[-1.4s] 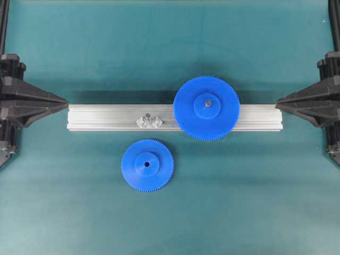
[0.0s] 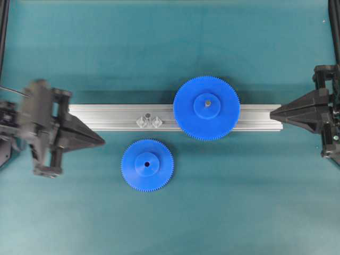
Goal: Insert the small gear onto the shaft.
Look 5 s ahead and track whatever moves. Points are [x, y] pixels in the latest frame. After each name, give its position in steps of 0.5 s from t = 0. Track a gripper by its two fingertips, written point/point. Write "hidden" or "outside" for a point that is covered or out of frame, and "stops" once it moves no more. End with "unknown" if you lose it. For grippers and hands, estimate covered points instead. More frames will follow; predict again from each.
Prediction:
robot's left gripper: [105, 143]/[105, 145] [131, 161]/[131, 163] [140, 164]/[140, 166] [146, 166]/[146, 168] [148, 166]/[148, 168] [150, 167]/[150, 169] [149, 166]/[149, 168] [150, 165]/[149, 170] [155, 144]/[154, 178] [156, 147]/[154, 181] [153, 148]/[151, 182]

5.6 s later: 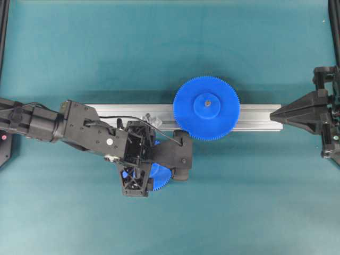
small blue gear: [147, 165] [147, 165] [147, 165] [147, 165] [147, 165] [147, 165] [148, 166] [146, 164] [151, 163] [152, 154] [151, 143]
robot's left gripper: [152, 149]/[150, 182] [154, 150]/[152, 183] [153, 150]/[151, 183] [154, 153]/[152, 179] [154, 153]/[152, 178] [154, 153]/[152, 178] [154, 153]/[152, 178] [153, 148]/[150, 175] [159, 147]/[155, 175] [159, 136]/[157, 165] [157, 125]/[155, 154]

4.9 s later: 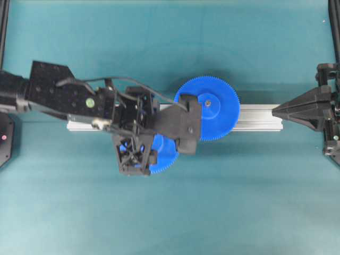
small blue gear: [151, 146] [149, 135] [150, 128] [150, 120] [150, 115] [150, 113] [150, 114] stops
robot's left gripper: [157, 126]/[155, 156] [155, 119]/[153, 148] [152, 110]/[150, 138] [154, 104]/[152, 131] [155, 100]/[154, 127] [155, 98]/[154, 125] [152, 98]/[152, 125] [152, 105]/[151, 131] stops

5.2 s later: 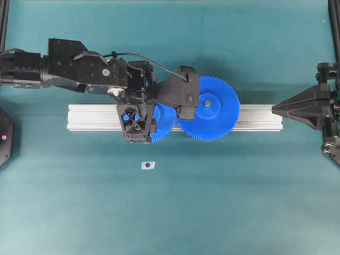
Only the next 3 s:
robot's left gripper: [153, 103]/[151, 129] [155, 100]/[153, 134] [159, 101]/[156, 135] [160, 91]/[157, 128] [160, 92]/[157, 129] [158, 92]/[155, 129] [153, 94]/[150, 131]

